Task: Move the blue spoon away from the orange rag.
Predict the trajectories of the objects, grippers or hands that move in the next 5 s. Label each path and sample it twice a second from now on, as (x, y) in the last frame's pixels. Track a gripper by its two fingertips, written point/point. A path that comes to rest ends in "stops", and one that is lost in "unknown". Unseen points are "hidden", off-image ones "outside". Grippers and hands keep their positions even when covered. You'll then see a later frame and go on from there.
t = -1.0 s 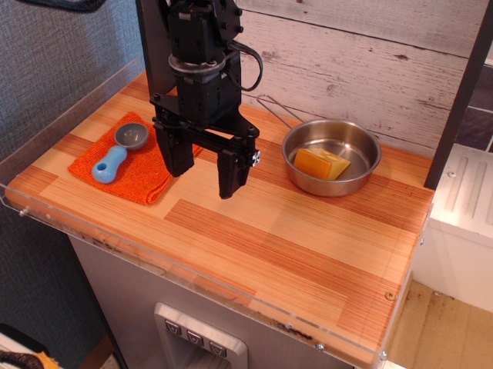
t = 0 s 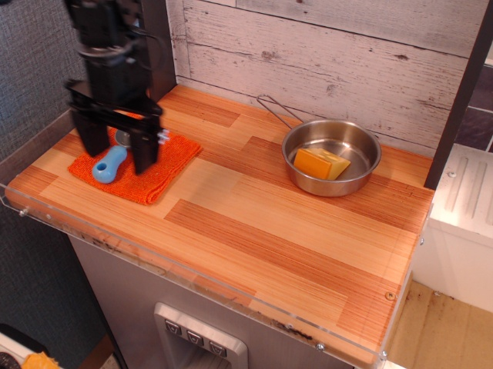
blue-handled spoon with gray bowl: (121, 151) (121, 151) (121, 151) (121, 151) (120, 149) (137, 155) (220, 185) (291, 223) (362, 261) (324, 257) (313, 251)
black robot gripper: (95, 155)/(143, 172) (80, 156)/(129, 171) (75, 166)/(124, 178) (86, 163)/(125, 174) (99, 159)/(120, 167) (117, 168)/(139, 175) (201, 202)/(224, 209) (271, 241)/(297, 251) (341, 280)/(371, 292) (304, 273)/(332, 285) (293, 266)/(322, 279)

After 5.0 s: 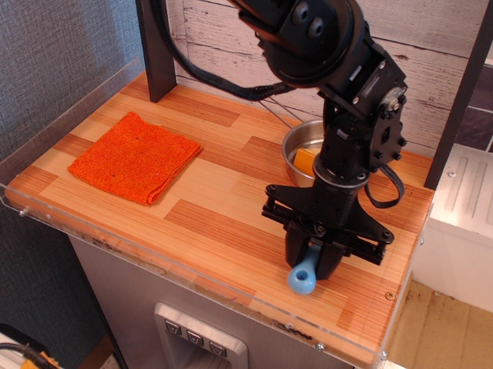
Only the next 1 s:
blue-handled spoon with gray bowl: (313, 251) (301, 247) (301, 247)
black robot gripper: (293, 266)/(322, 279) (270, 253)/(310, 269) (240, 220)/(304, 243)

